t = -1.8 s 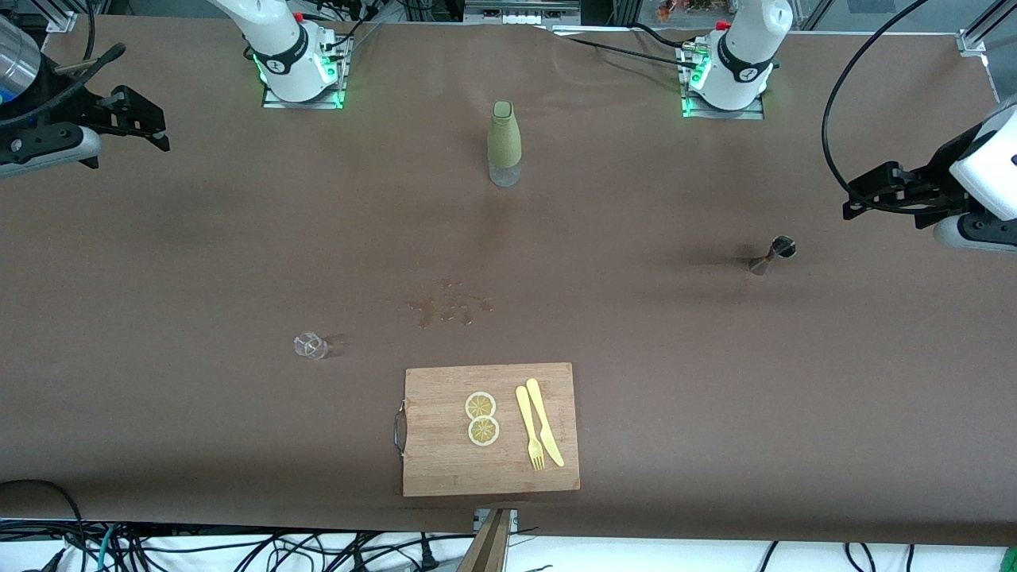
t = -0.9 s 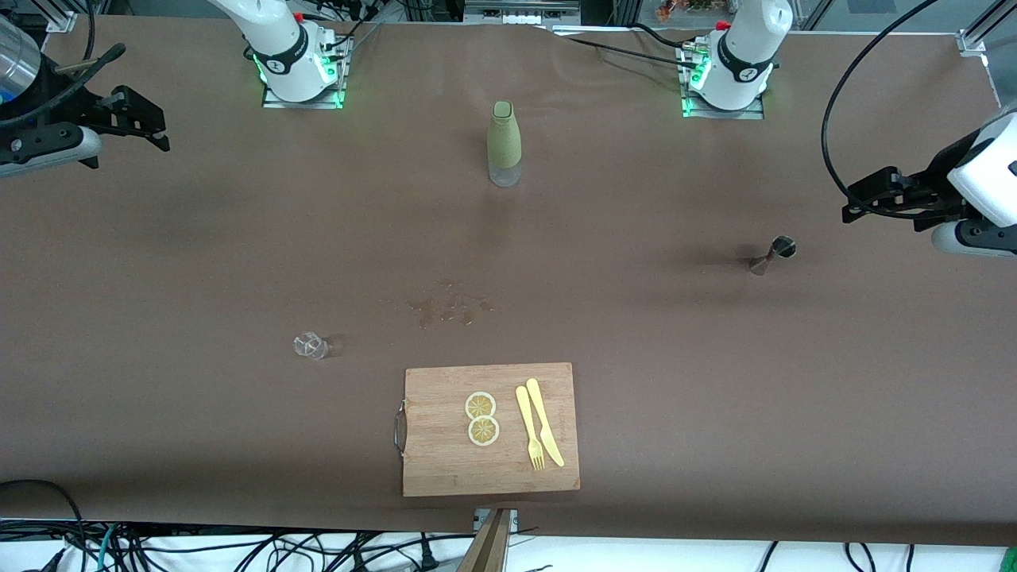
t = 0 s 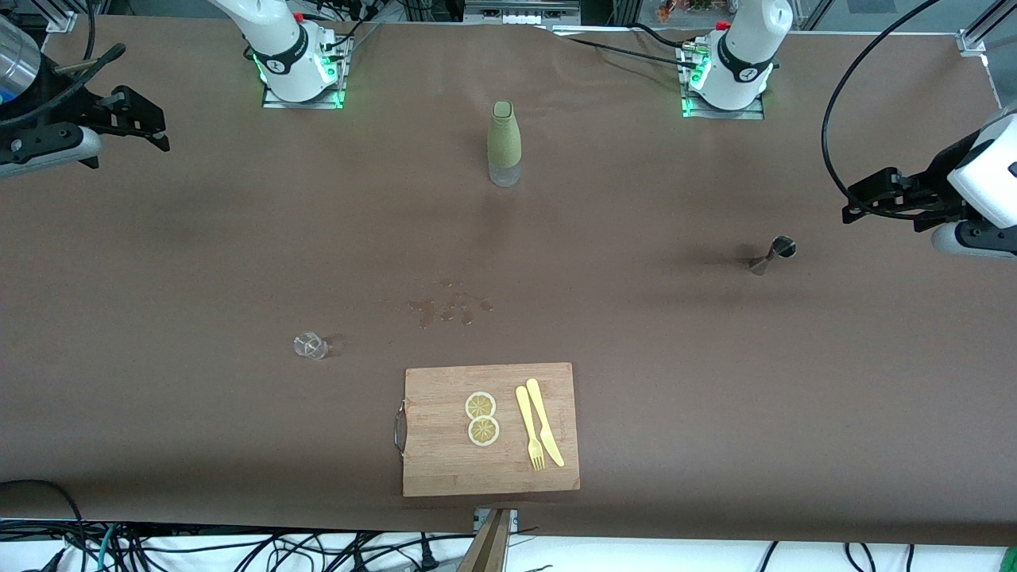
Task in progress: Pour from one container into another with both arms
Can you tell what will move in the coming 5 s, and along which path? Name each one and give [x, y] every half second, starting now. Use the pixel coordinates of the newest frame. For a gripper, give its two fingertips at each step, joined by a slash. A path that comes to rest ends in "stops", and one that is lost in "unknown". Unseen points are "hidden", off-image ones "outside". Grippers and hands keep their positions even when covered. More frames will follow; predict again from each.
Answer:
robot's left gripper: [846, 216]/[911, 223] [865, 217]/[930, 231] [879, 210]/[933, 239] [902, 196]/[931, 242] [905, 182]/[913, 235] [875, 183]/[870, 235] [855, 195]/[850, 243] [835, 212]/[834, 257] [818, 230]/[822, 271] [794, 235]/[799, 275] [771, 237]/[773, 277]
robot's right gripper: [98, 162]/[163, 147] [98, 161]/[164, 146] [98, 161]/[164, 147] [98, 161]/[164, 147] [97, 161]/[163, 147] [97, 161]/[163, 147] [94, 161]/[160, 147] [117, 179]/[179, 160] [196, 249]/[233, 209] [233, 312]/[245, 264] [268, 346]/[271, 301]

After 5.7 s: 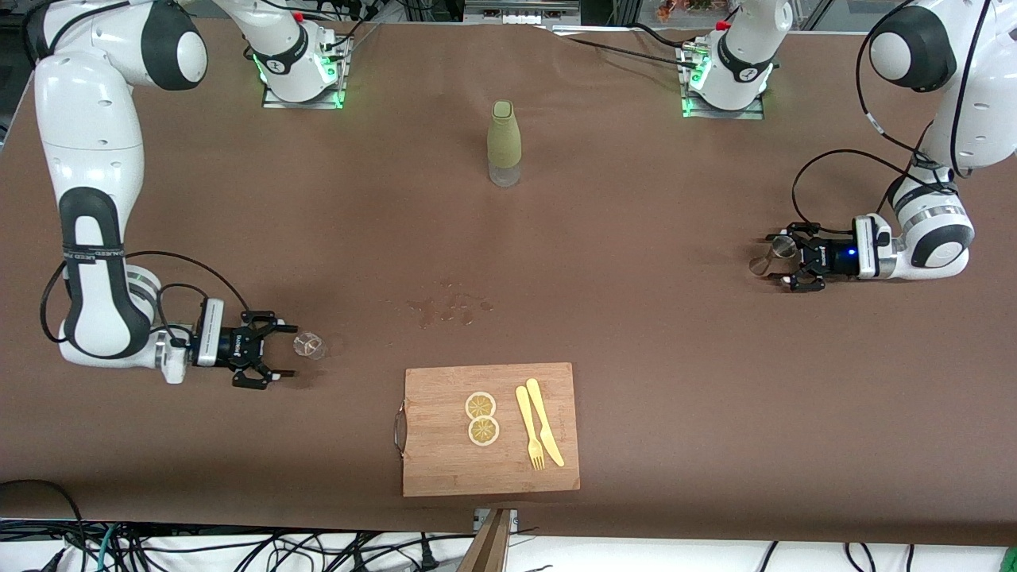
small clear glass: [310, 345] [310, 345] [310, 345] [310, 340] [310, 338] [310, 337] [327, 323] [345, 308] [369, 292] [409, 286] [433, 276]
metal jigger: [772, 256] [772, 256] [772, 256] [772, 254] [770, 254] [755, 257] [696, 271] [634, 285] [569, 290] [517, 283] [495, 278]
robot's left gripper: [767, 239]/[769, 276] [764, 244]/[766, 271] [764, 249]/[765, 267] [764, 253]/[764, 262] [763, 253]/[764, 262] [748, 256]/[749, 265] [697, 273]/[697, 282] [637, 289]/[637, 299] [562, 289]/[563, 298] [514, 282]/[516, 292] [490, 278]/[492, 288]
robot's right gripper: [292, 372]/[295, 331] [313, 363]/[314, 323] [324, 361]/[325, 321] [330, 354]/[331, 326] [334, 345]/[334, 335] [334, 343]/[334, 337] [339, 339]/[339, 333] [360, 312]/[360, 305] [392, 298]/[393, 292] [428, 295]/[429, 288] [449, 284]/[450, 277]

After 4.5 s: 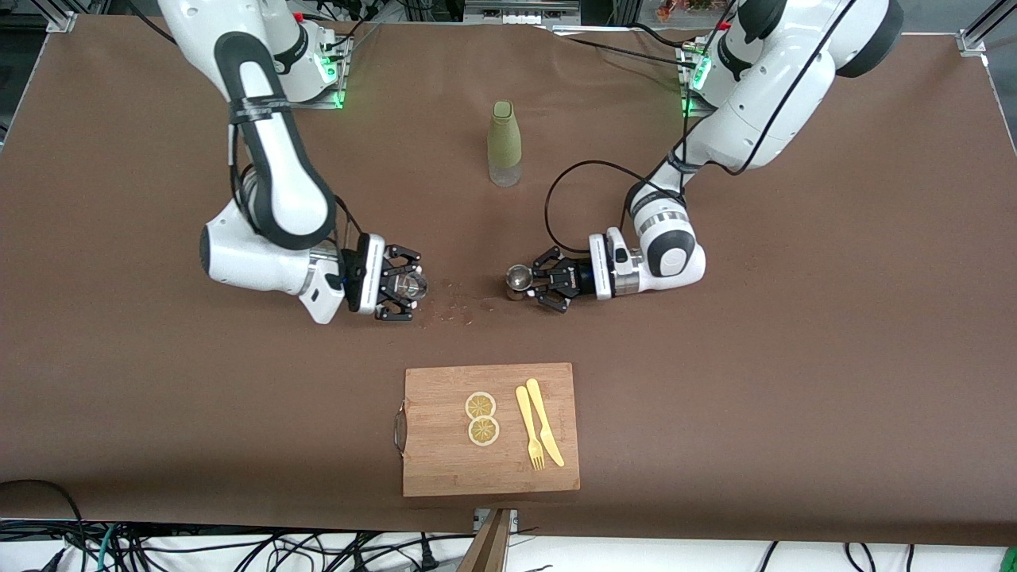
small clear glass: [410, 286] [434, 276] [451, 270] [460, 267] [462, 267] [465, 267] [467, 268] [467, 268] [466, 269] [449, 266] [393, 265]
metal jigger: [516, 283] [495, 278] [483, 278] [478, 279] [477, 281] [477, 281] [477, 281] [477, 281] [477, 282] [496, 293] [562, 293]
robot's left gripper: [514, 282]/[515, 292] [490, 278]/[491, 288] [477, 277]/[478, 287] [473, 281]/[474, 291] [474, 282]/[475, 292] [474, 283]/[475, 292] [474, 283]/[475, 292] [474, 283]/[475, 292] [474, 283]/[475, 293] [487, 295]/[489, 305] [561, 295]/[563, 305]
robot's right gripper: [428, 295]/[429, 288] [449, 283]/[450, 277] [462, 275]/[463, 269] [465, 272]/[467, 266] [463, 272]/[464, 266] [465, 269]/[466, 263] [462, 270]/[464, 263] [465, 270]/[466, 264] [463, 275]/[465, 269] [457, 277]/[458, 270] [405, 277]/[407, 270]

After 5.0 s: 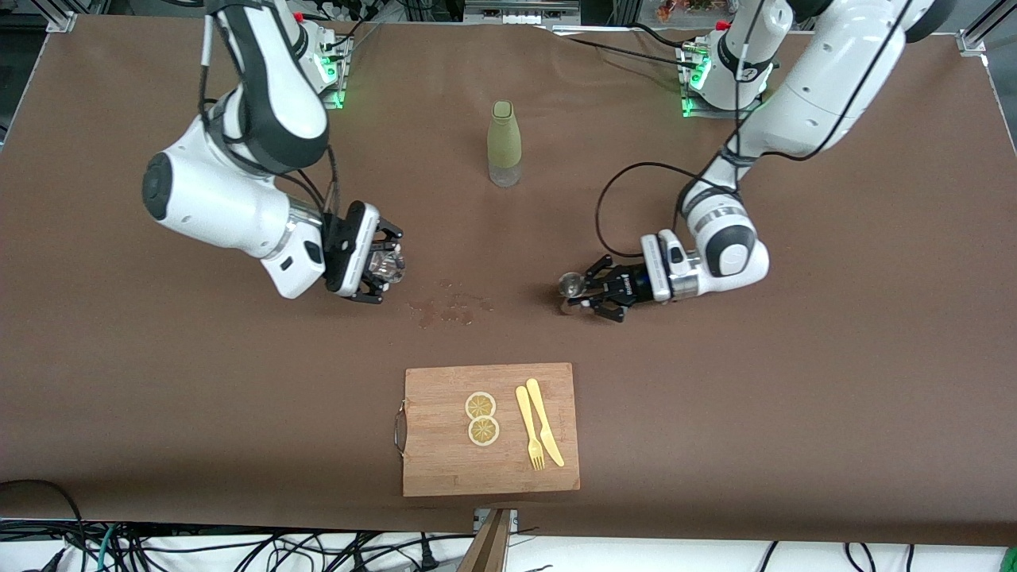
small clear glass: [388, 265] [358, 274] [325, 294] [304, 304] [309, 306] [326, 307] [337, 306] [339, 304] [334, 304] stops
metal jigger: [569, 292] [661, 282] [726, 262] [757, 253] [766, 257] stops
robot's left gripper: [568, 293]/[570, 303] [658, 282]/[659, 292] [721, 262]/[722, 272] [755, 252]/[755, 261] [762, 257]/[763, 266] [765, 260]/[766, 269] [764, 260]/[765, 271] [792, 259]/[794, 295] [834, 261]/[831, 304] [831, 264]/[837, 300] [833, 253]/[858, 284]
robot's right gripper: [401, 278]/[403, 271] [376, 284]/[377, 276] [346, 301]/[347, 294] [328, 309]/[327, 302] [333, 312]/[333, 306] [352, 312]/[351, 306] [363, 311]/[363, 305] [364, 314]/[363, 299] [347, 320]/[345, 294] [321, 316]/[318, 285] [289, 315]/[283, 283]

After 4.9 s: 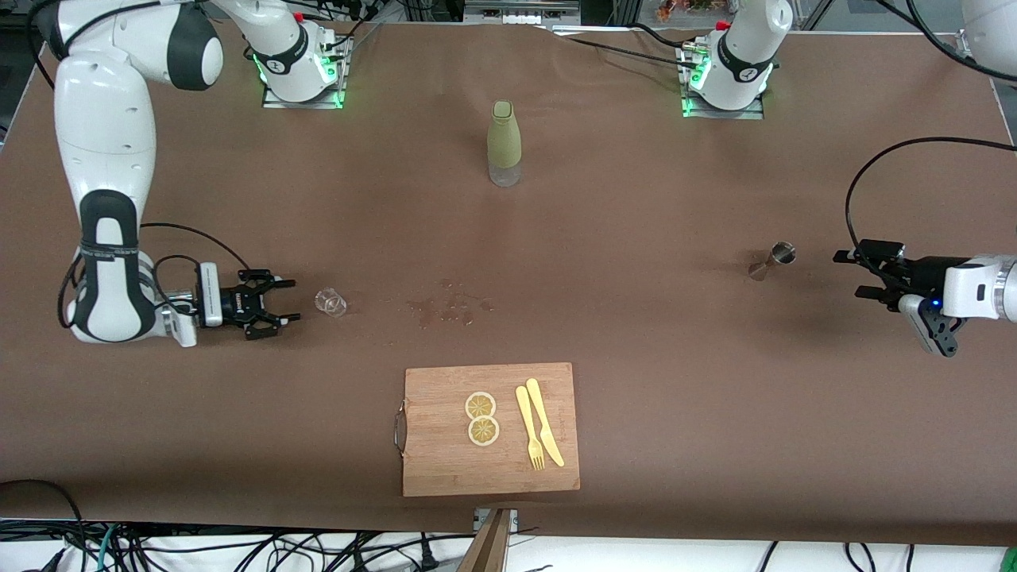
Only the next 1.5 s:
robot's left gripper: [836, 257]/[856, 289] [839, 227]/[881, 260] [865, 199]/[927, 216] [848, 176]/[912, 181]
robot's right gripper: [298, 315]/[293, 284] [241, 314]/[237, 277] [182, 279]/[192, 237] [135, 234]/[166, 193]

